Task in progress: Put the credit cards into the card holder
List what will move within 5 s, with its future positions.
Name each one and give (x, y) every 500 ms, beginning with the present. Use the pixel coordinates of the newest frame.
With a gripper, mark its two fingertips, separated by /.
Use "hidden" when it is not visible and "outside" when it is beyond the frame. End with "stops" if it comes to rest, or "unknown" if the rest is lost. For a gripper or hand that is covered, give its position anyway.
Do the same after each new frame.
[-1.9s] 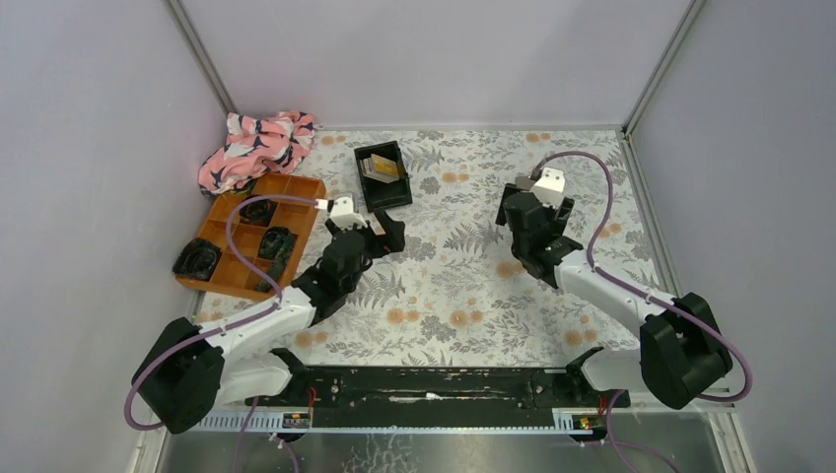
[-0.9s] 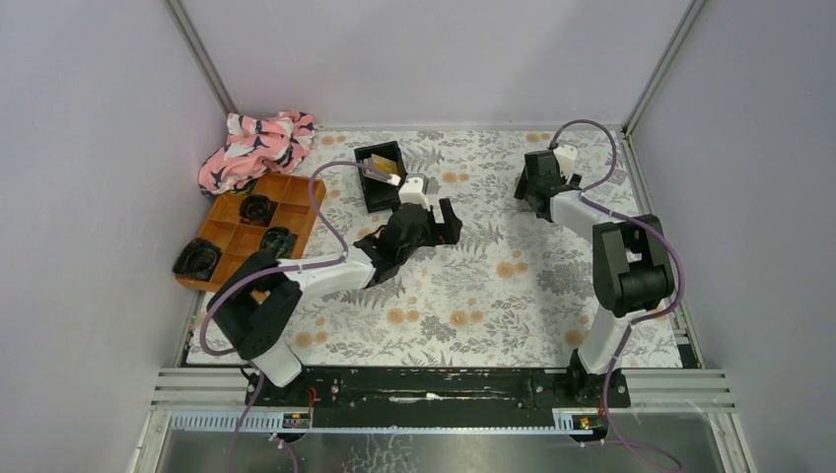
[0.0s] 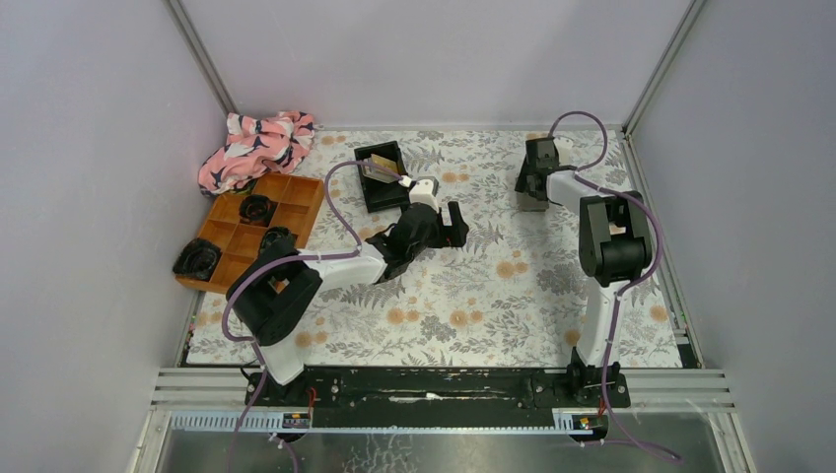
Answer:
grey card holder: (530, 192) (532, 194) (531, 198) (522, 214) (489, 244) (471, 265) (467, 272) stops
robot's left gripper: (435, 225)/(466, 225) (436, 225)/(466, 225) (436, 224)/(466, 224) (428, 229)/(459, 227) (422, 245)/(452, 243) (428, 271)/(455, 266) (435, 269)/(452, 264) (444, 264)/(451, 262) stops
robot's right gripper: (530, 189)/(556, 197) (534, 190)/(556, 196) (538, 193)/(549, 197) (536, 204)/(541, 205) (491, 241)/(494, 241) (470, 265)/(471, 265) (467, 270)/(471, 270) (466, 268)/(482, 266) (465, 269)/(482, 265) (467, 265)/(476, 263) (469, 263)/(475, 262)

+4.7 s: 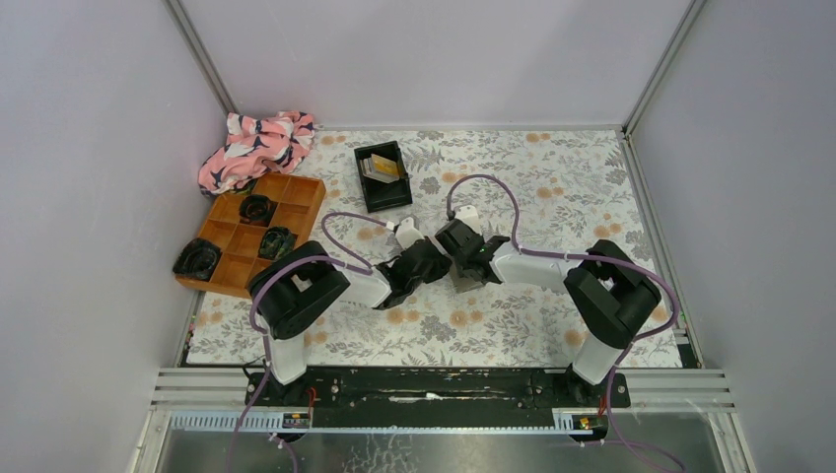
robot's left gripper: (447, 261)/(448, 260) (446, 260)/(447, 259) (447, 259)/(448, 259) (448, 259)/(449, 258) (447, 258)/(448, 258) (445, 258)/(446, 258) (445, 259)/(446, 259) (445, 259)/(445, 258) (442, 257)/(444, 256) (414, 244)/(431, 238) (384, 212)/(413, 198)
robot's right gripper: (468, 264)/(476, 262) (470, 263)/(475, 262) (488, 263)/(489, 263) (473, 263)/(489, 260) (466, 267)/(482, 261) (464, 263)/(475, 258) (466, 259)/(470, 258) (470, 258)/(472, 257) (491, 256)/(491, 256) (487, 256)/(487, 256) (465, 218)/(491, 216)

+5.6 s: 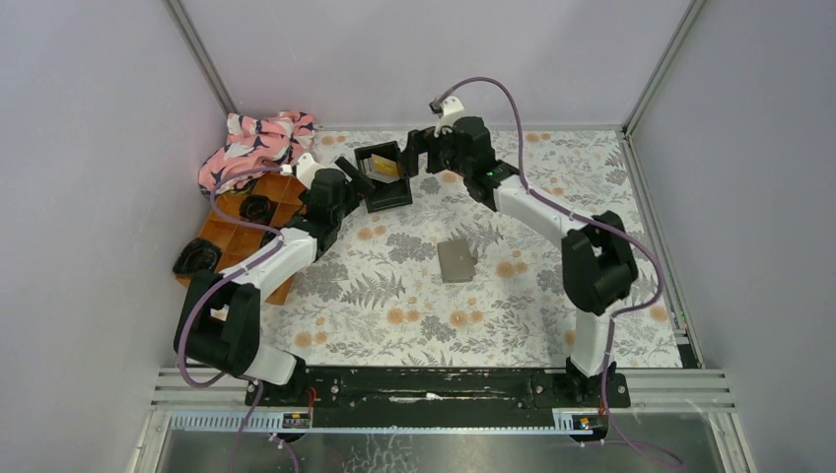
black card box: (383, 176) (383, 176) (381, 177) (379, 178) (383, 179) (394, 199) (399, 214) stops
gold credit card: (384, 166) (384, 166) (383, 166) (381, 167) (378, 169) (390, 190) (394, 203) (396, 205) hidden hidden (398, 206)
stack of pale cards: (379, 172) (379, 172) (378, 173) (378, 174) hidden hidden (392, 210) stops
robot's left gripper: (343, 198)/(367, 177) (341, 210)/(363, 190) (345, 205)/(366, 185) (351, 200)/(361, 191) (371, 202)/(375, 200) (386, 226)/(390, 223) (383, 248)/(398, 240) (363, 237)/(386, 223) (346, 248)/(368, 233) stops
robot's right gripper: (400, 158)/(428, 147) (366, 159)/(391, 148) (370, 168)/(392, 156) (373, 167)/(393, 156) (388, 184)/(407, 174) (396, 180)/(419, 167) (395, 203)/(423, 184) (387, 207)/(413, 189) (369, 212)/(390, 195) (374, 207)/(393, 195) (381, 204)/(399, 194)

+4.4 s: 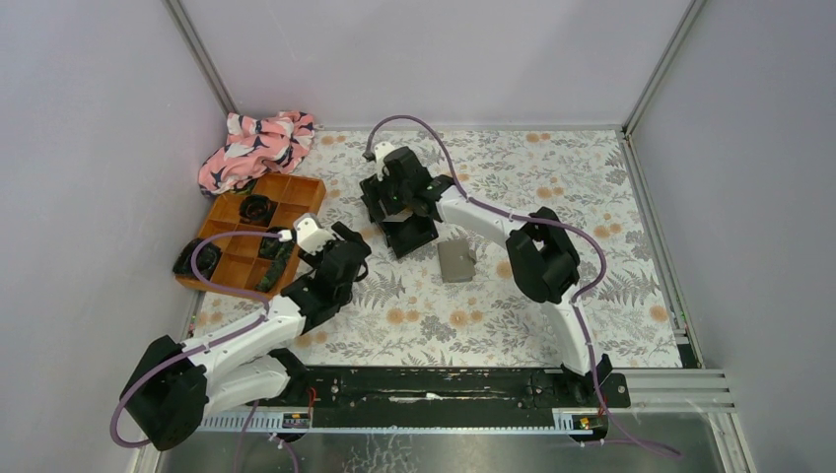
gold credit card: hidden hidden (398, 206) (398, 206) (398, 206) (398, 207) (398, 207) (399, 207) (403, 207) (416, 210) (437, 229)
robot's left gripper: (338, 248)/(358, 234) (342, 248)/(362, 234) (342, 247)/(362, 234) (344, 246)/(364, 233) (345, 245)/(365, 232) (345, 245)/(365, 231) (346, 245)/(366, 232) (346, 245)/(366, 232) (346, 243)/(366, 230) (352, 226)/(375, 213) (382, 219)/(407, 218)
robot's right gripper: (371, 210)/(391, 197) (382, 203)/(401, 194) (378, 203)/(395, 195) (384, 204)/(393, 200) (384, 204)/(391, 200) (382, 206)/(390, 203) (382, 205)/(389, 203) (381, 204)/(385, 202) (393, 194)/(393, 194) (409, 196)/(409, 196) (439, 212)/(439, 212)

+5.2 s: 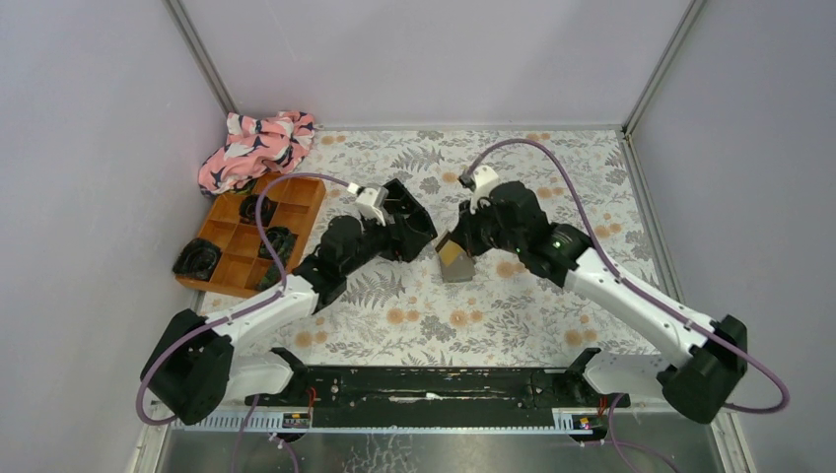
gold credit card: (451, 251) (456, 268) (453, 269) (452, 268) (452, 265) (446, 258) (452, 253) (454, 249) (459, 244) (464, 250) (471, 252)
robot's left gripper: (408, 229)/(430, 236) (433, 247)/(446, 262) (445, 258)/(452, 270) (452, 260)/(453, 264) (454, 259)/(454, 259) (443, 251)/(443, 251) (447, 244)/(447, 244) (448, 242)/(448, 242) (432, 245)/(438, 241) (435, 253)/(445, 250) (433, 255)/(445, 254)
robot's right gripper: (451, 235)/(451, 235) (459, 251)/(459, 251) (454, 252)/(454, 252) (456, 250)/(456, 250) (459, 239)/(473, 235) (466, 250)/(479, 248) (457, 253)/(467, 253) (452, 253)/(452, 253) (461, 244)/(461, 244) (467, 254)/(467, 254) (471, 253)/(471, 253)

